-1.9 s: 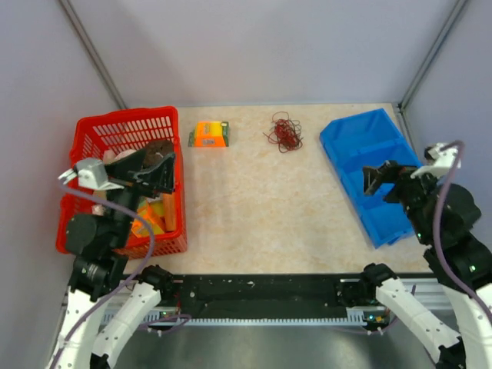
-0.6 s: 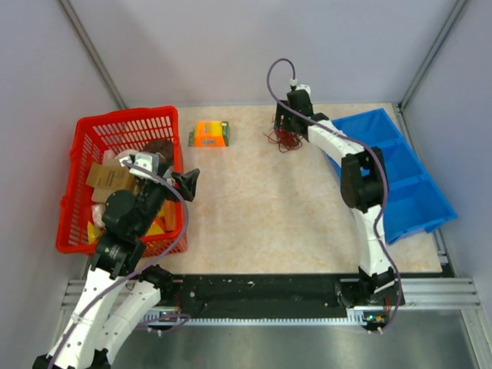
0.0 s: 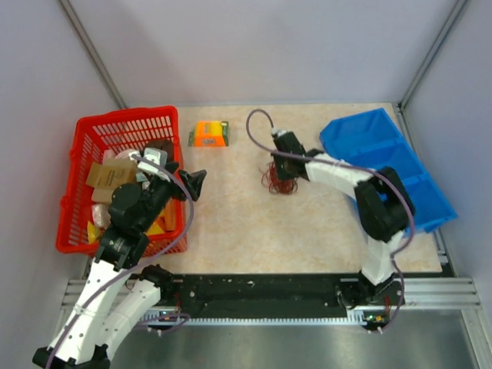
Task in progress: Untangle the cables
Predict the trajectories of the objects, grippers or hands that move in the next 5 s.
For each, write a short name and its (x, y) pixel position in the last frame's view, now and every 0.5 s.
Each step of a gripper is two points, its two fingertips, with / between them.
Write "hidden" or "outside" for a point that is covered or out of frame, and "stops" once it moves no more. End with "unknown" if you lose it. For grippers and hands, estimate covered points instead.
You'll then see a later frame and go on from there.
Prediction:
tangle of red and black cables: (280, 178) (275, 212) (272, 228) (273, 229) (276, 226) (271, 227) (272, 231) (276, 236) stops
thin black cable: (280, 178) (277, 211) (275, 228) (275, 228) (278, 223) (273, 222) (285, 195) (301, 163) hidden hidden (394, 214)
red cable: (280, 178) (275, 212) (272, 228) (273, 229) (276, 226) (271, 227) (273, 230) (278, 234) stops
long thin black cable: (280, 178) (275, 212) (272, 228) (273, 229) (276, 226) (271, 227) (272, 231) (276, 236) stops
robot's left gripper: (180, 163)/(205, 170) (205, 171)/(223, 179) (262, 183)/(271, 191) (262, 209)/(272, 217) (258, 205)/(271, 214) (260, 209)/(276, 218) (258, 216)/(272, 220) (248, 197)/(263, 201) (230, 153)/(249, 163) (228, 162)/(246, 178) (228, 163)/(247, 181)
robot's right gripper: (280, 176)/(280, 176) (269, 227)/(283, 222) (289, 211)/(303, 209) (286, 222)/(288, 222) (281, 202)/(281, 202) (270, 199)/(270, 199) (280, 158)/(280, 158) (333, 145)/(333, 145) (370, 154)/(370, 154) (429, 162)/(429, 162) (416, 181)/(416, 181)

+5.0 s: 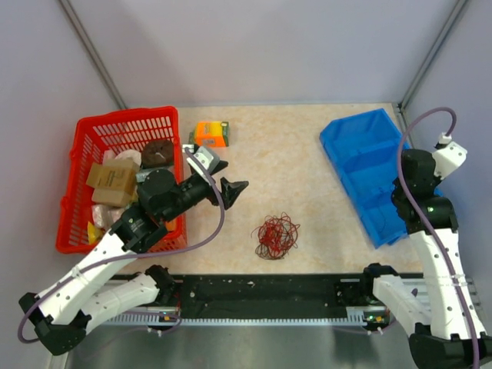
thin black cable: (394, 214) (398, 217) (400, 217) (403, 216) stops
red cable: (278, 234) (278, 234) (278, 234) (278, 234) (278, 234) (278, 234) (277, 233) (286, 223) (316, 185) (349, 113) (342, 122)
robot's left gripper: (228, 163)/(247, 181) (228, 163)/(247, 182) (231, 165)/(250, 183) (234, 166)/(253, 184) (237, 169)/(255, 186) (244, 177)/(261, 194) (258, 189)/(275, 207) (265, 210)/(282, 222) (261, 209)/(274, 217) (251, 187)/(266, 195) (226, 168)/(244, 178)
robot's right gripper: (415, 178)/(416, 178) (432, 190)/(432, 190) (412, 194)/(412, 194) (403, 202)/(405, 204) (380, 182)/(405, 201) (291, 214)/(308, 214) (286, 225)/(286, 225) (283, 210)/(283, 210) (329, 166)/(329, 166) (388, 89)/(388, 89) (372, 52)/(372, 52)

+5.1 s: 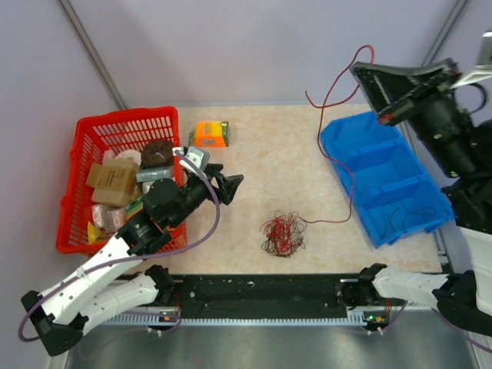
red cable: (338, 131) (351, 131) (369, 161) (388, 155) (399, 133) (385, 162) (379, 171) (375, 175) (374, 175) (377, 173) (378, 174)
robot's left gripper: (223, 165)/(242, 175) (228, 167)/(246, 177) (229, 167)/(247, 178) (231, 168)/(249, 179) stops
robot's right gripper: (352, 62)/(352, 62) (381, 89)/(381, 89) (412, 84)/(412, 85) (428, 71)/(429, 71) (441, 54)/(441, 54) (412, 114)/(412, 114) (390, 159)/(390, 159) (367, 177)/(367, 177) (360, 168)/(376, 181) (391, 155)/(408, 167) (384, 169)/(384, 169)

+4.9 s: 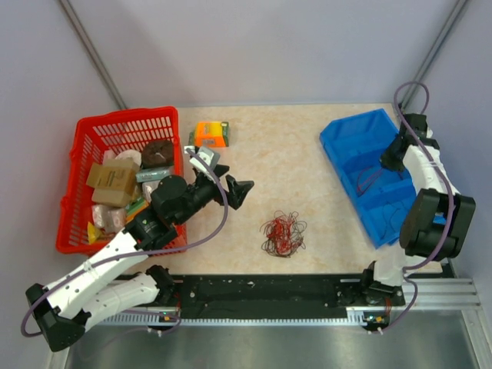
tangle of red and black cables: (284, 234) (284, 234) (284, 234) (284, 235) (280, 234) (262, 221) (251, 215) (248, 215) (259, 219) (279, 223) (266, 209)
long thin black cable: (285, 234) (285, 234) (285, 234) (285, 234) (290, 228) (315, 192) (356, 175) (381, 176) (387, 195) (408, 177) (405, 201)
robot's left gripper: (230, 167)/(252, 181) (234, 171)/(256, 185) (265, 193)/(281, 206) (271, 211)/(286, 219) (274, 220)/(286, 224) (259, 212)/(259, 212) (240, 197)/(240, 197) (232, 197)/(244, 199) (227, 178)/(246, 182) (272, 230)/(283, 233) (258, 213)/(273, 211)
robot's right gripper: (385, 167)/(385, 167) (363, 149)/(383, 156) (301, 228)/(308, 228) (294, 221)/(298, 220) (295, 221)/(295, 221) (329, 170)/(329, 170) (422, 145)/(422, 145) (467, 143)/(467, 143) outside outside outside

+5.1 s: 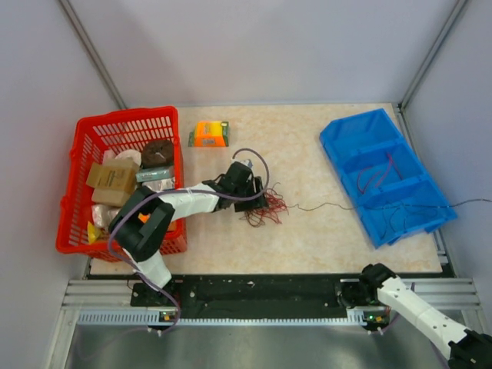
long thin black cable: (404, 205) (400, 192) (322, 208) (294, 212) (297, 209) (297, 208) (294, 203) (311, 153) (387, 154) (396, 199) (397, 208)
robot's left gripper: (254, 209)/(268, 206) (232, 189)/(249, 187) (240, 169)/(256, 173) (234, 155)/(251, 162) (226, 164)/(244, 173) (227, 163)/(244, 172) (229, 164)/(246, 173) (268, 193)/(276, 195) (255, 203)/(267, 205) (246, 149)/(263, 158) (228, 163)/(246, 174)
robot's right gripper: outside outside (313, 199)/(313, 199) (309, 206)/(309, 206) (299, 192)/(305, 192) (294, 192)/(307, 192) (302, 189)/(302, 189) (325, 141)/(325, 141) (400, 144)/(400, 144) (421, 197)/(421, 198) (428, 207)/(428, 207)

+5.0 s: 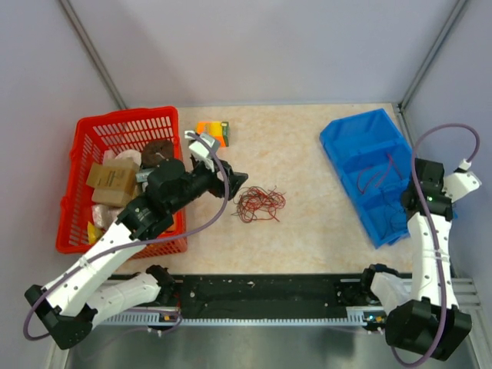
tangle of red and black cables: (259, 204) (259, 204) (259, 204) (259, 204) (259, 204) (259, 204) (260, 204) (263, 203) (267, 205) (274, 210) (278, 208)
robot's left gripper: (228, 162)/(246, 174) (222, 161)/(241, 173) (221, 160)/(241, 172) (227, 163)/(247, 175) (244, 184)/(261, 194) (232, 177)/(247, 184) (228, 168)/(244, 175) (238, 171)/(257, 179) (254, 187)/(266, 192) (248, 194)/(263, 200) (256, 205)/(272, 209)
robot's right gripper: (428, 207)/(428, 207) (408, 207)/(409, 209) (389, 187)/(410, 204) (296, 189)/(312, 192) (276, 203)/(286, 203) (263, 187)/(274, 185) (250, 199)/(255, 198) (256, 183)/(256, 183) (264, 191)/(264, 191) (266, 189)/(266, 188) (272, 171)/(272, 171)

